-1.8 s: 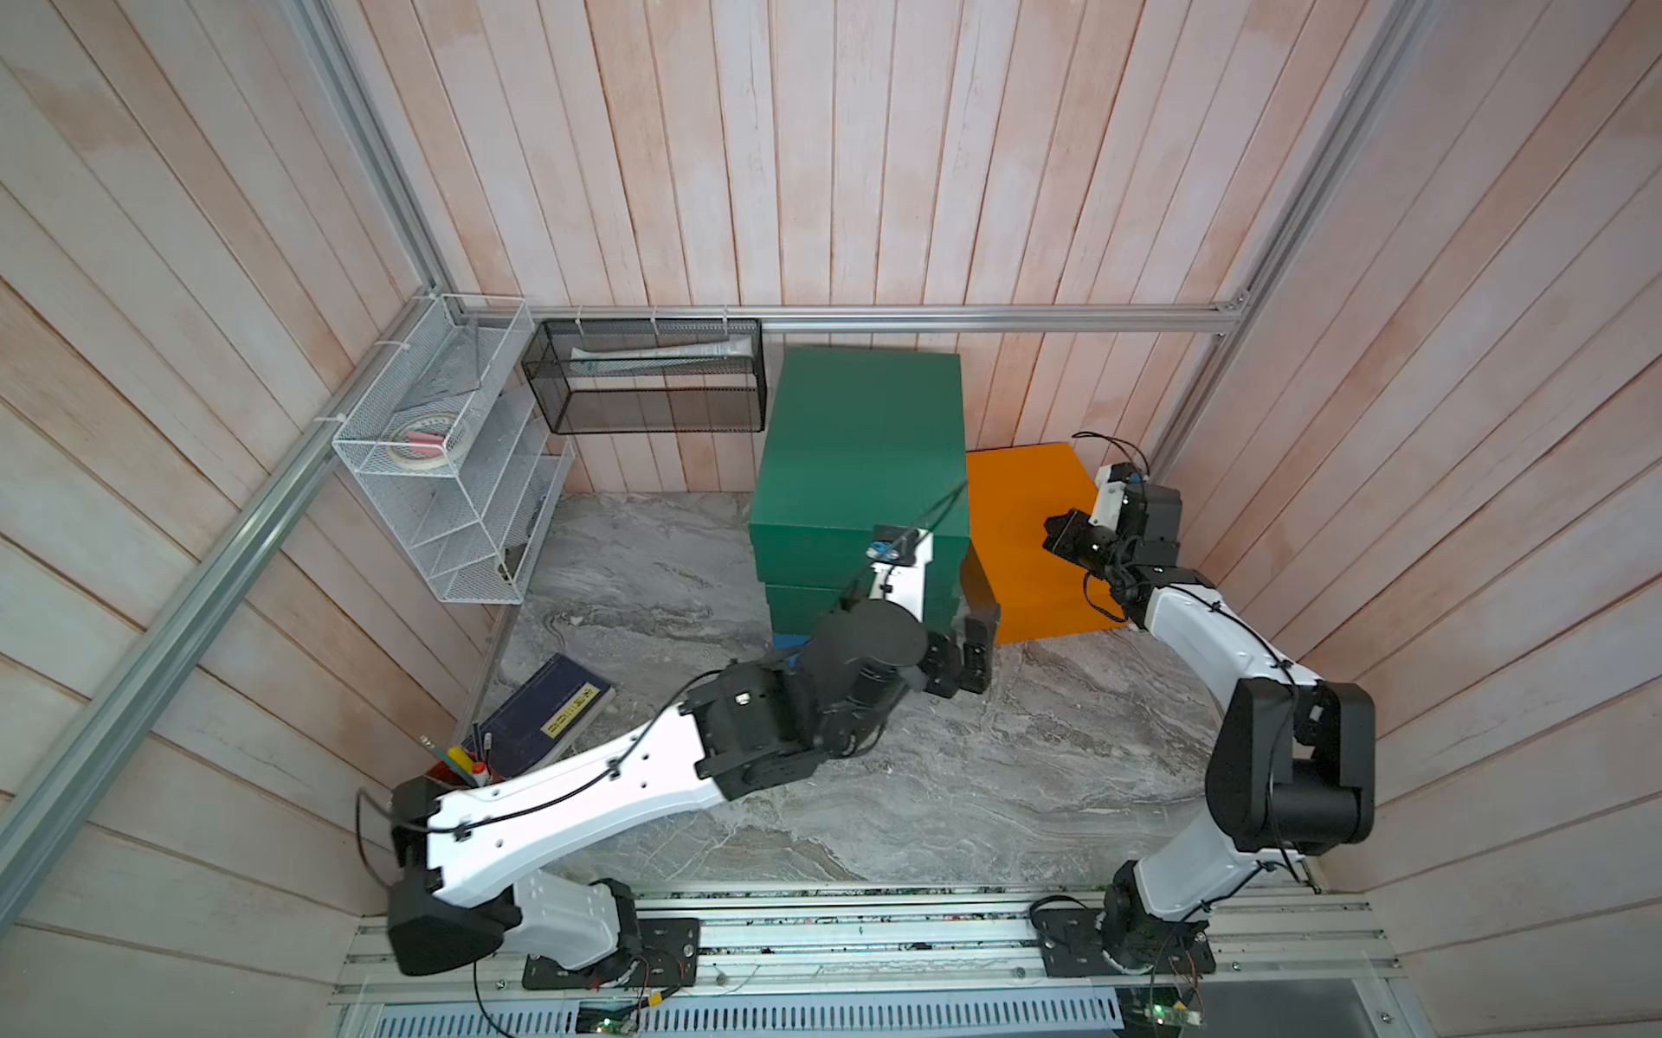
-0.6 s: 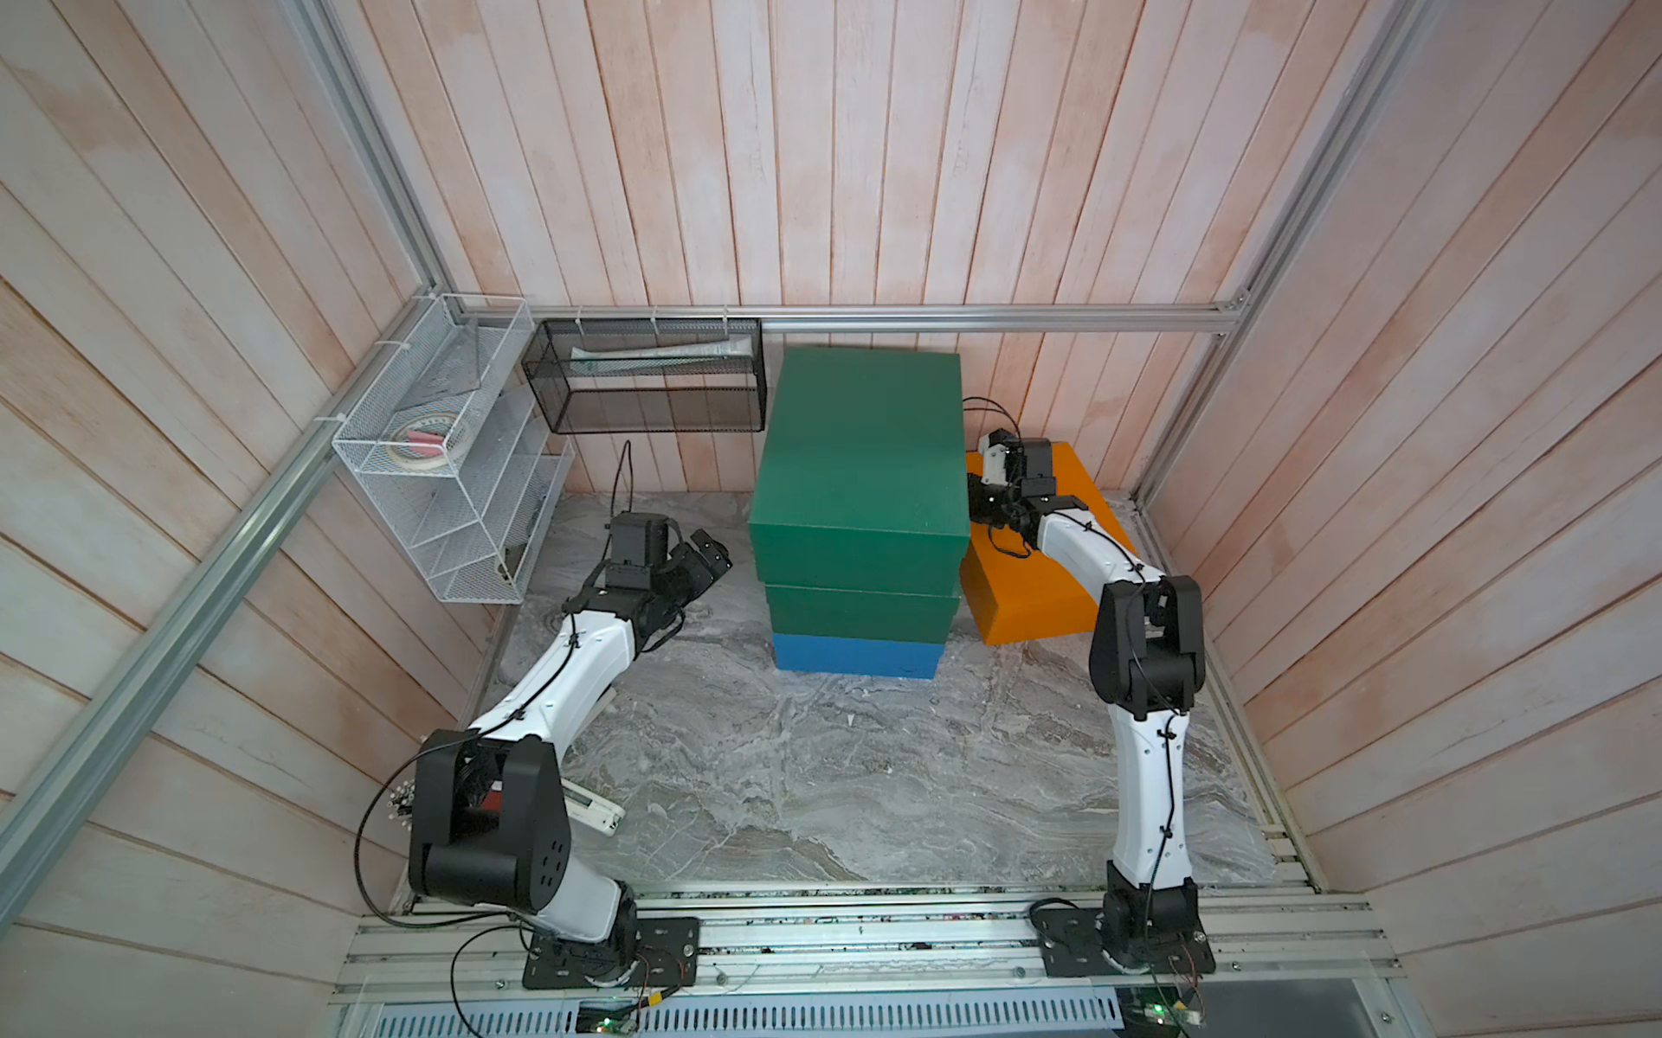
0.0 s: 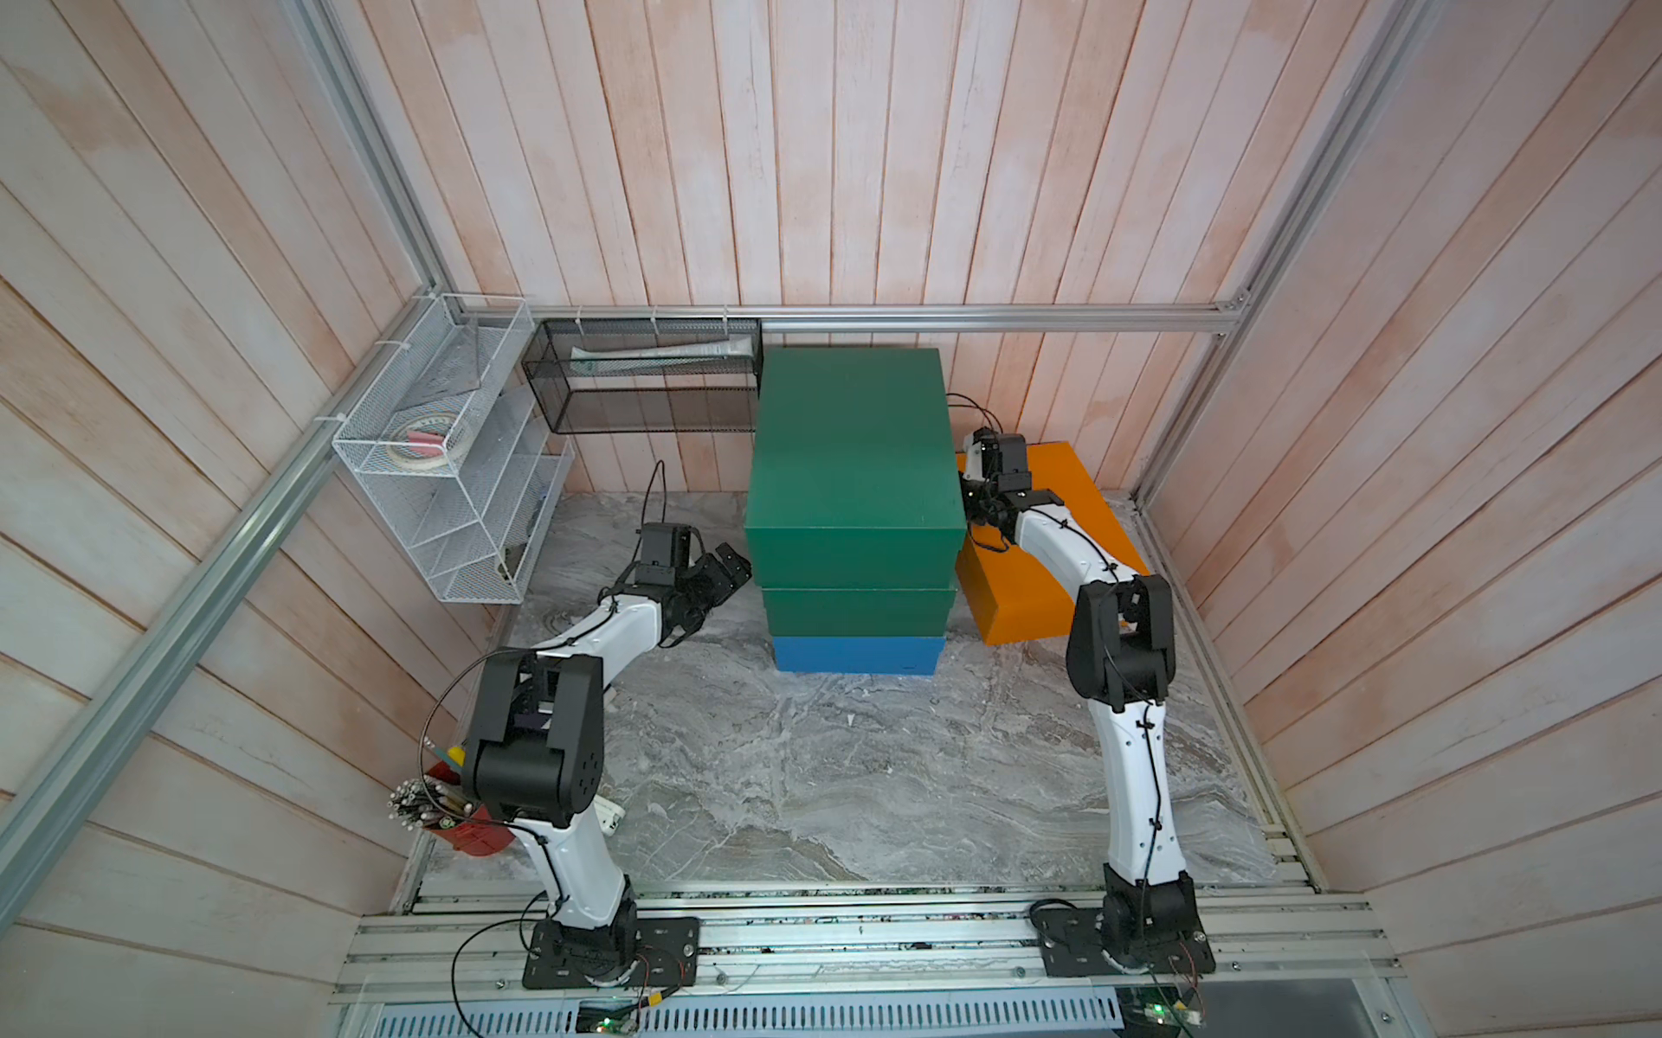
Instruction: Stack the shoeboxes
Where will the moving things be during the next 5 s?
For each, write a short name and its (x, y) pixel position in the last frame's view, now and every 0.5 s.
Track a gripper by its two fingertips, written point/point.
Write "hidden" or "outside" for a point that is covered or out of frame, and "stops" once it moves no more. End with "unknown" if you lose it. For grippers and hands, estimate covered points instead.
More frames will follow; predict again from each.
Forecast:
robot's left gripper: (709, 602)/(748, 565) (708, 590)/(748, 555) (673, 583)/(720, 547) (694, 637)/(757, 609) (819, 639)/(894, 637) (953, 630)/(1030, 648) (1026, 634)/(1099, 656) (984, 611)/(1048, 608) (971, 607)/(1030, 601) stops
robot's right gripper: (929, 492)/(930, 492) (909, 492)/(910, 492) (968, 487)/(969, 487) (1071, 510)/(1086, 520) (1100, 526)/(1129, 549) (1129, 527)/(1156, 551) (1124, 538)/(1149, 562) (1124, 538)/(1149, 561) (1119, 537)/(1139, 555) (1118, 550)/(1137, 568) (1159, 539)/(1181, 564)

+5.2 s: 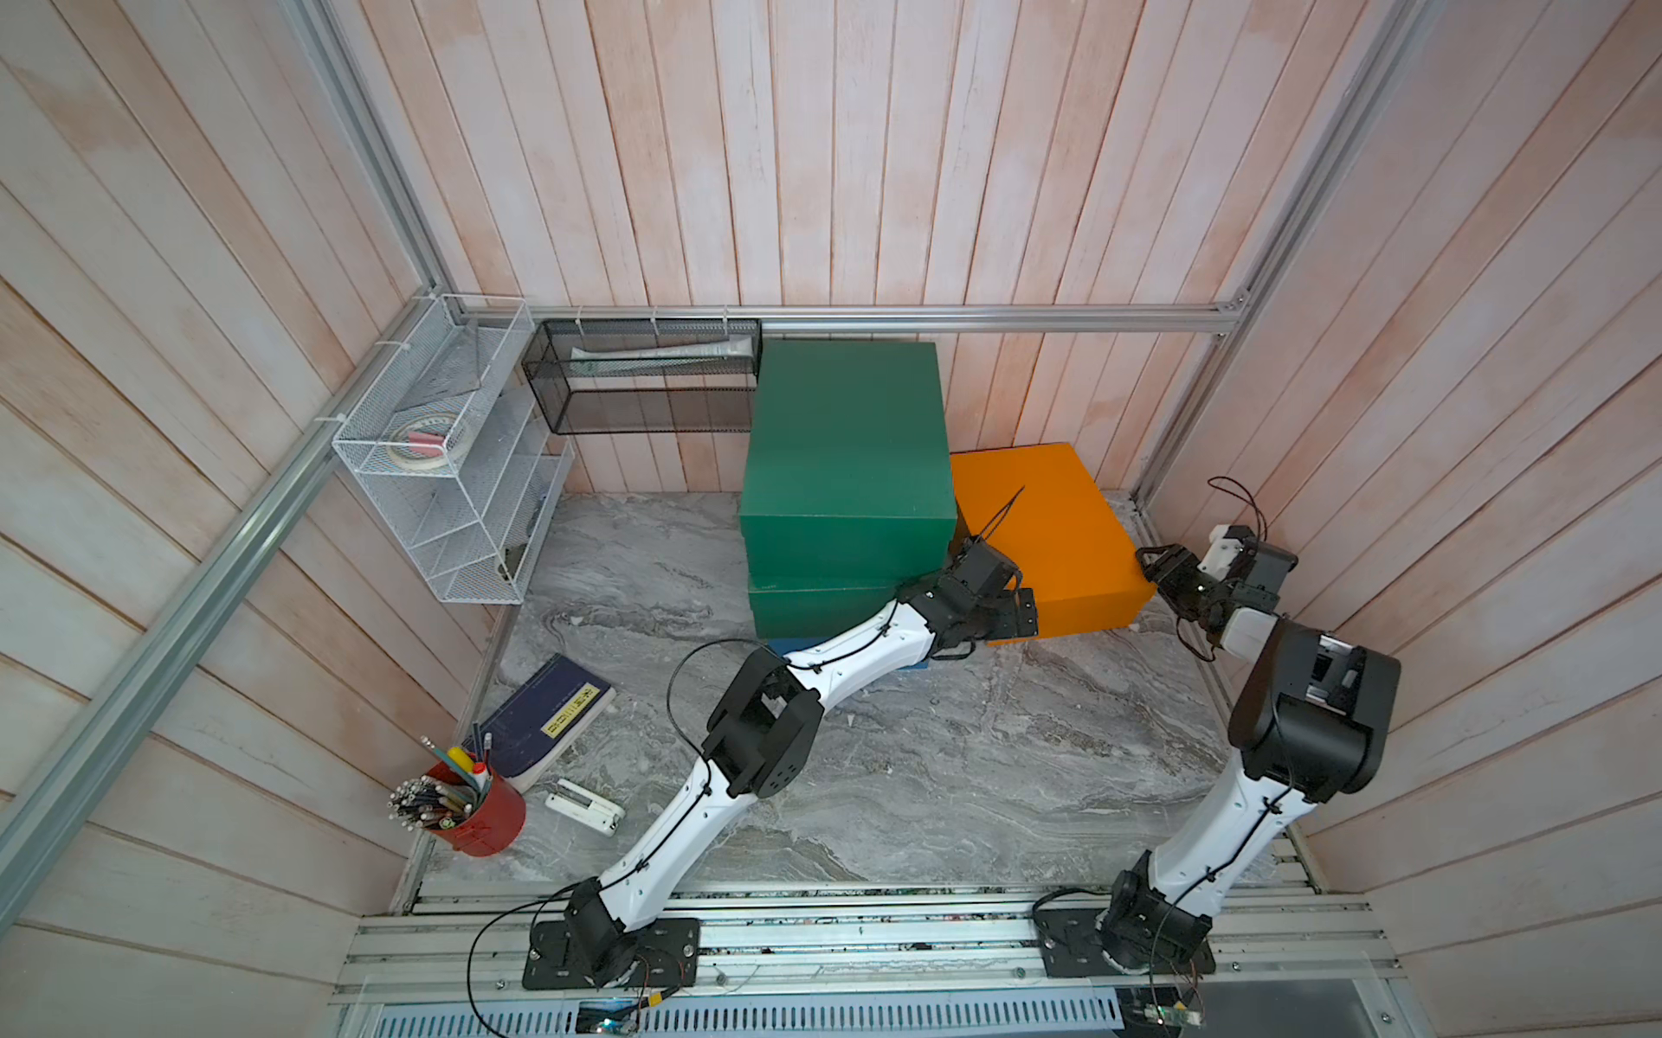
orange shoebox: (1052, 540) (1048, 551) (1044, 563) (1051, 590) stops
robot's left gripper: (975, 619)/(1034, 612) (972, 627)/(1031, 619) (977, 658)/(1039, 655) (978, 676)/(1043, 673) (989, 650)/(1056, 647) (966, 610)/(1030, 602) (962, 623)/(1024, 616) stops
robot's right gripper: (1138, 552)/(1156, 574) (1119, 580)/(1133, 598) (1131, 588)/(1147, 607) (1139, 621)/(1161, 650) (1165, 597)/(1186, 631) (1165, 576)/(1184, 605) (1129, 584)/(1151, 612) (1114, 580)/(1139, 604) (1111, 579)/(1135, 600) (1108, 583)/(1136, 609) (1123, 593)/(1149, 621)

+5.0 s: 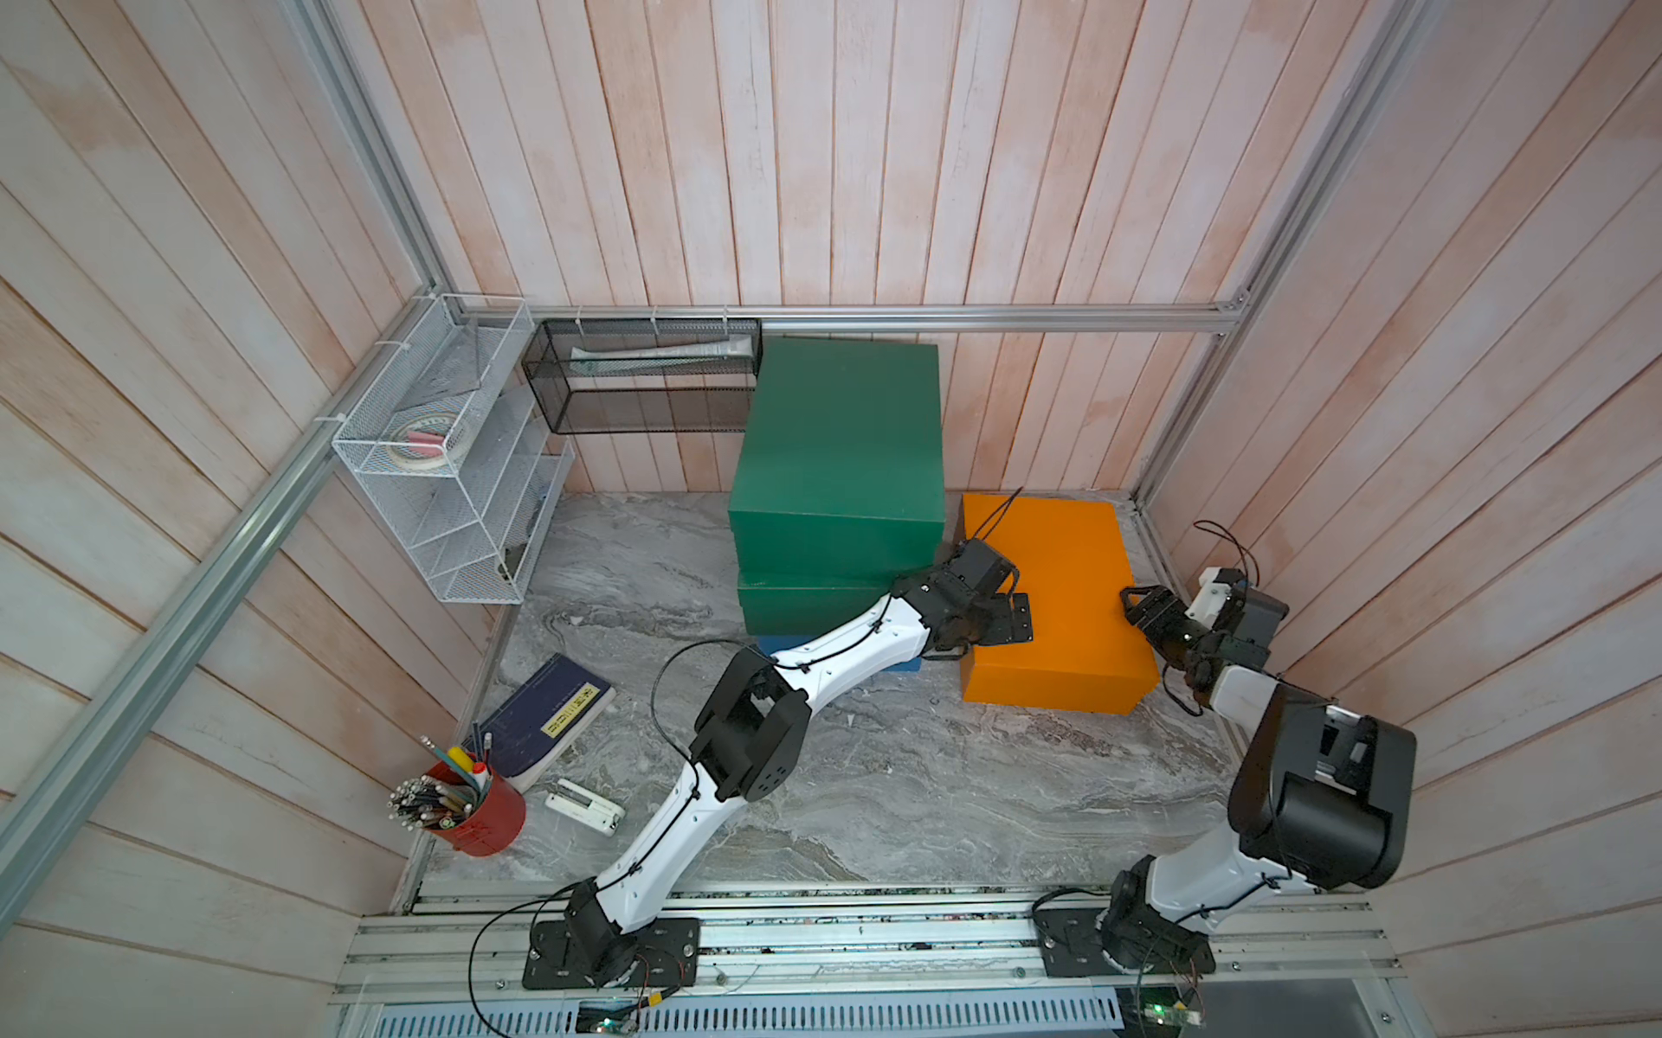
orange shoebox: (1054, 599) (1052, 597) (1049, 602) (1044, 607) (1043, 611) (1048, 612) (1052, 611) (1059, 608) (1068, 595) (1083, 571) (1099, 533)
robot's left gripper: (969, 632)/(1030, 624) (968, 631)/(1028, 622) (968, 630)/(1028, 621) (961, 633)/(1022, 625) (957, 635)/(1019, 627) (963, 638)/(1024, 631) (963, 636)/(1024, 629) (967, 627)/(1029, 619) (973, 609)/(1037, 602) (985, 594)/(1053, 588) (994, 567)/(1067, 564)
robot's right gripper: (1123, 593)/(1149, 621) (1121, 588)/(1144, 611) (1113, 586)/(1133, 605) (1110, 597)/(1127, 614) (1107, 602)/(1126, 621) (1105, 617)/(1125, 643) (1107, 615)/(1123, 638) (1118, 609)/(1136, 632) (1131, 597)/(1150, 621) (1151, 579)/(1173, 602) (1172, 554)/(1196, 576)

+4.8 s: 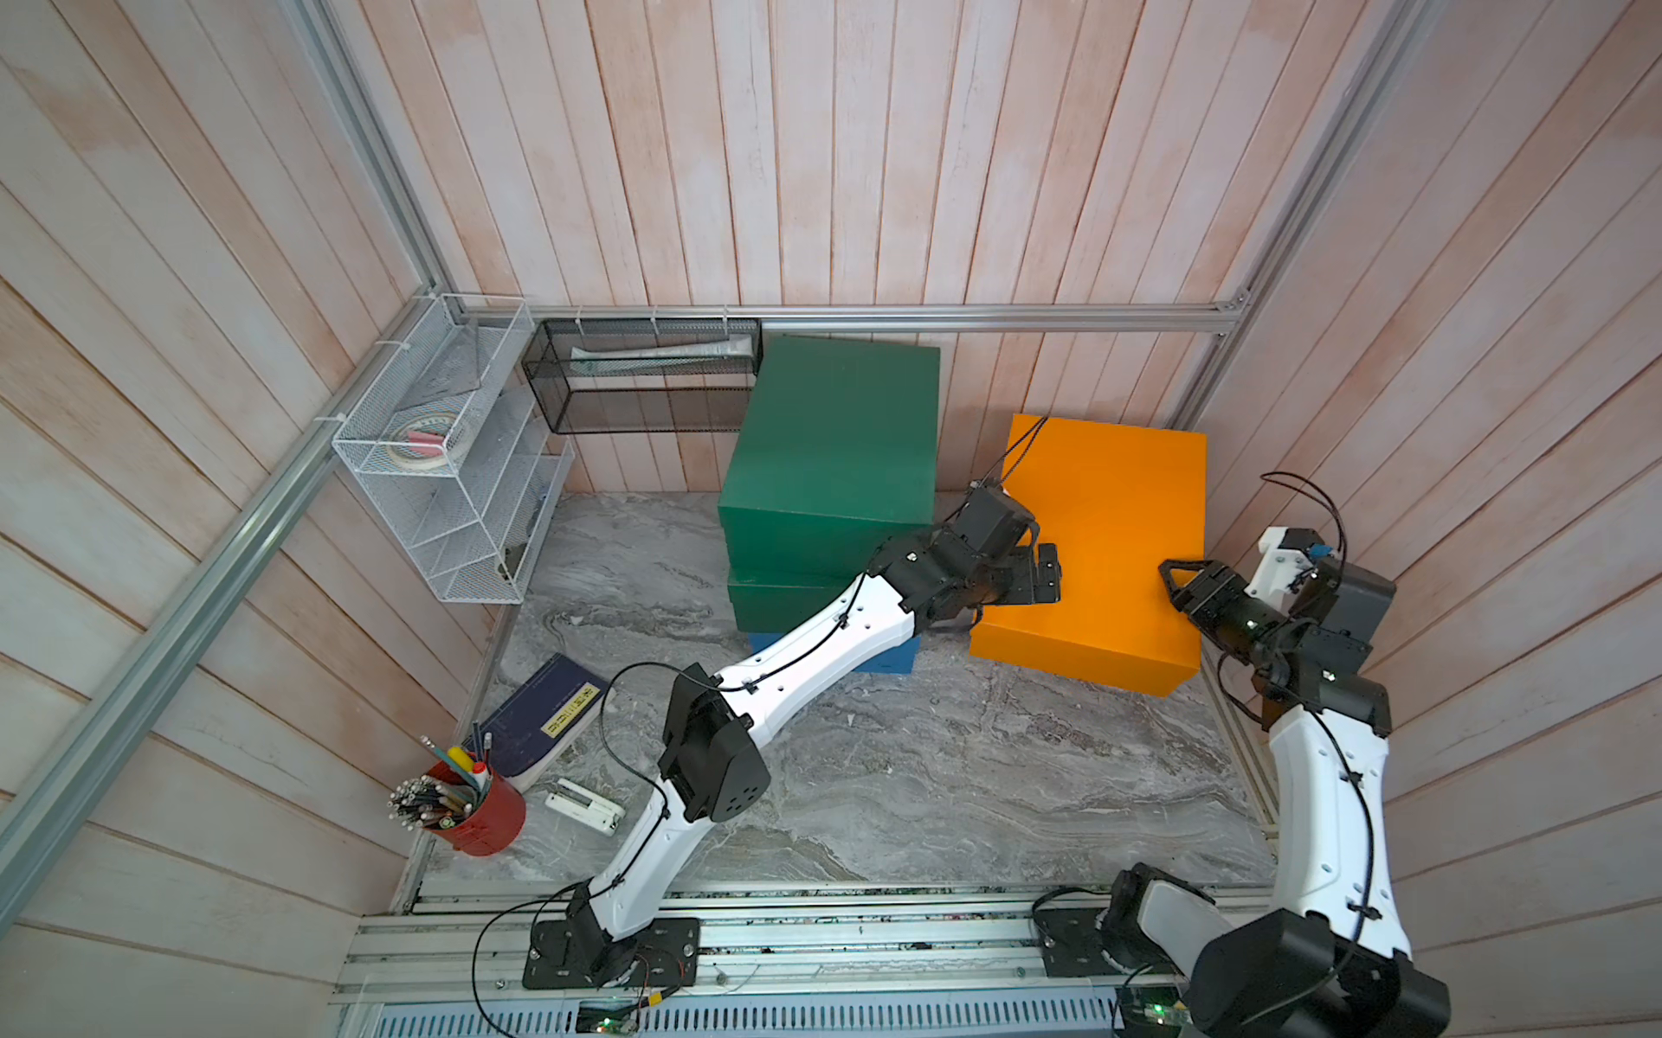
orange shoebox: (1093, 555) (1108, 499) (1123, 444) (1100, 378) (1021, 298) (797, 306) (858, 375) (893, 397) stops
large green shoebox: (834, 459) (834, 459) (834, 459) (834, 459) (834, 459) (839, 459) (876, 448) stops
robot's left gripper: (991, 579)/(1062, 574) (1001, 547)/(1077, 545) (1004, 505)/(1086, 506) (973, 448)/(1064, 454) (894, 382)/(999, 380) (868, 357)/(979, 354) (797, 454)/(878, 443) (723, 450)/(801, 427) (662, 453)/(736, 423) (615, 508)/(670, 466) (649, 552)/(689, 509)
robot's right gripper: (1163, 565)/(1186, 587) (1189, 533)/(1214, 554) (1214, 484)/(1240, 503) (1188, 425)/(1212, 441) (1104, 366)/(1127, 378) (936, 379)/(960, 385) (909, 384)/(933, 387) (894, 368)/(918, 370) (1095, 335)/(1127, 344) (1045, 443)/(1068, 456) (1029, 498)/(1043, 514)

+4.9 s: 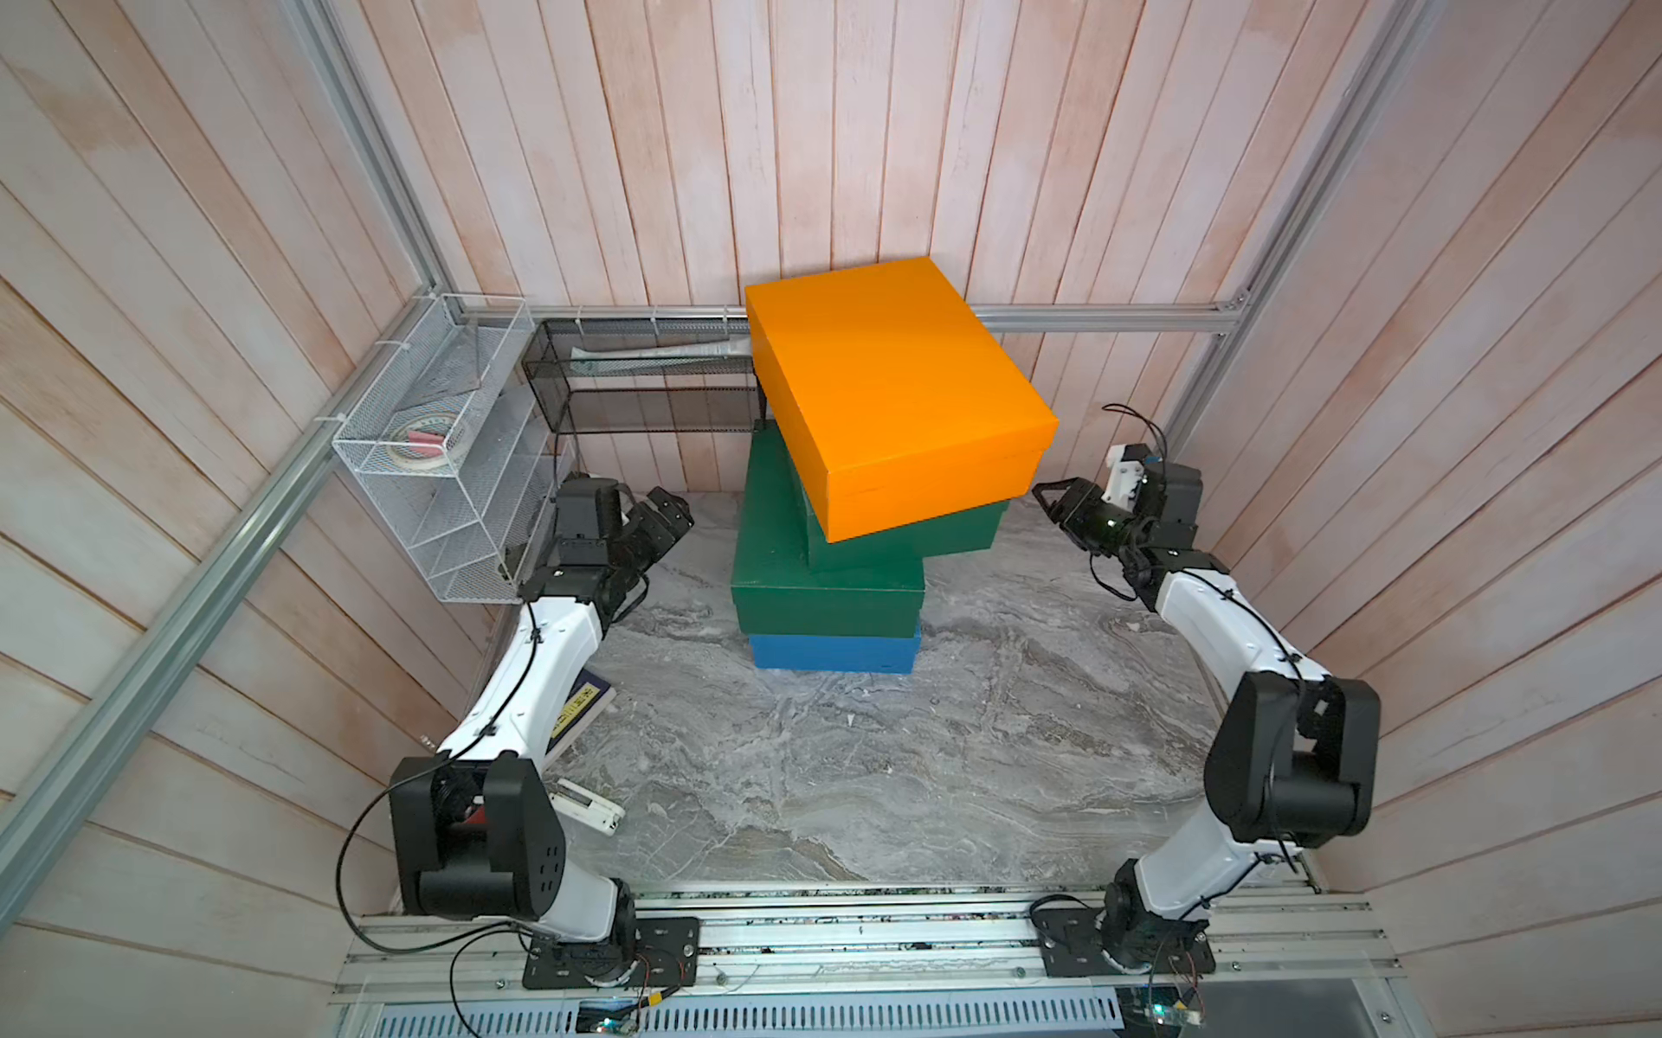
large green shoebox: (886, 446) (886, 446) (892, 446) (905, 446) (909, 446) (884, 451) (865, 456) (862, 457) (852, 460) (853, 462) (868, 464)
robot's left gripper: (643, 547)/(684, 504) (684, 571)/(715, 529) (729, 559)/(755, 519) (742, 566)/(768, 526) (737, 572)/(763, 531) (723, 572)/(749, 530) (738, 567)/(768, 526) (705, 565)/(733, 522) (725, 600)/(754, 558) (732, 608)/(763, 566) (736, 609)/(767, 567)
robot's right gripper: (1036, 488)/(1052, 504) (991, 524)/(1003, 539) (961, 513)/(971, 527) (923, 535)/(932, 549) (957, 540)/(966, 555) (977, 486)/(994, 495) (958, 501)/(977, 510) (985, 526)/(1000, 539) (926, 559)/(942, 570) (936, 561)/(952, 573) (926, 570)/(941, 582)

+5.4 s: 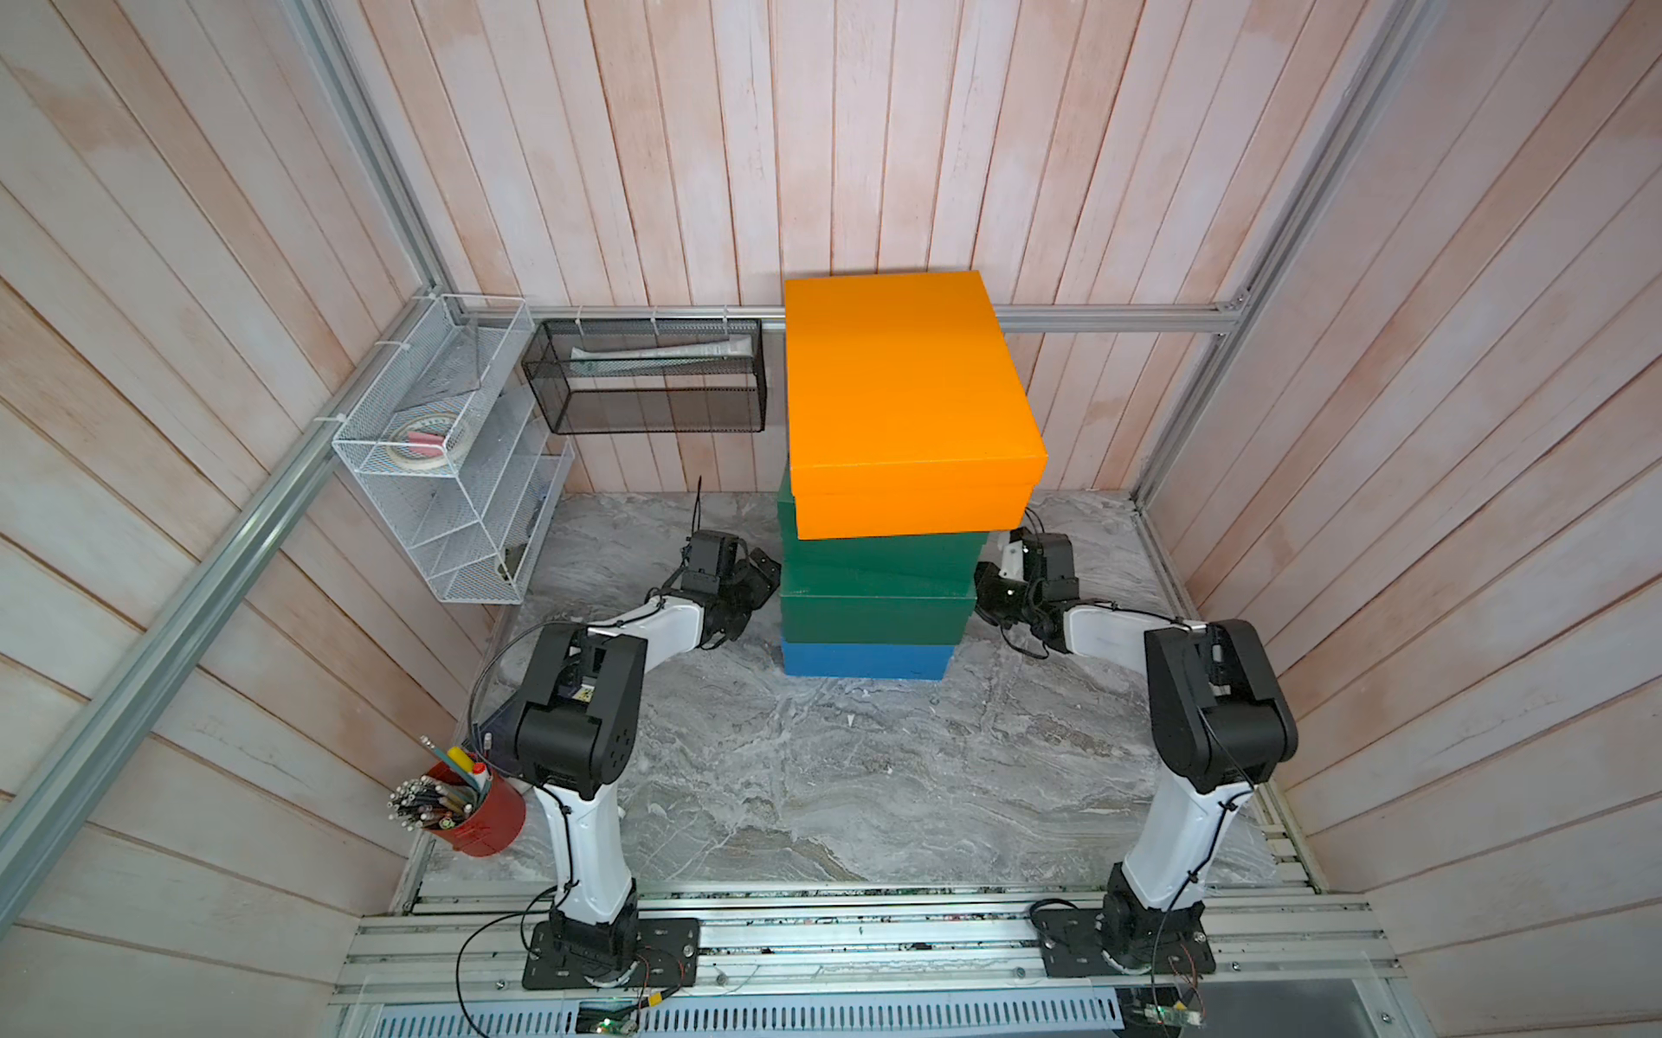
orange shoebox: (909, 405) (933, 427) (945, 433) (945, 433) (941, 432) (943, 433) (935, 437) (930, 443) stops
large green shoebox: (883, 470) (903, 490) stops
dark green shoebox: (875, 532) (895, 552) stops
blue shoebox: (865, 576) (882, 596) stops
robot's left gripper: (752, 612)/(785, 570) (764, 633)/(800, 592) (753, 624)/(793, 585) (733, 515)/(773, 475) (753, 538)/(790, 498) (776, 552)/(815, 514) (766, 560)/(807, 520) (759, 568)/(801, 528) (760, 572)/(801, 532) (762, 577)/(805, 537) (721, 538)/(768, 497)
robot's right gripper: (942, 579)/(958, 592) (964, 603)/(980, 617) (1007, 572)/(1024, 588) (1043, 484)/(1063, 501) (1010, 443)/(1030, 459) (999, 457)/(1020, 472) (998, 479)/(1019, 494) (1001, 492)/(1022, 508) (1006, 498)/(1027, 514) (1010, 514)/(1033, 530) (1066, 490)/(1092, 508)

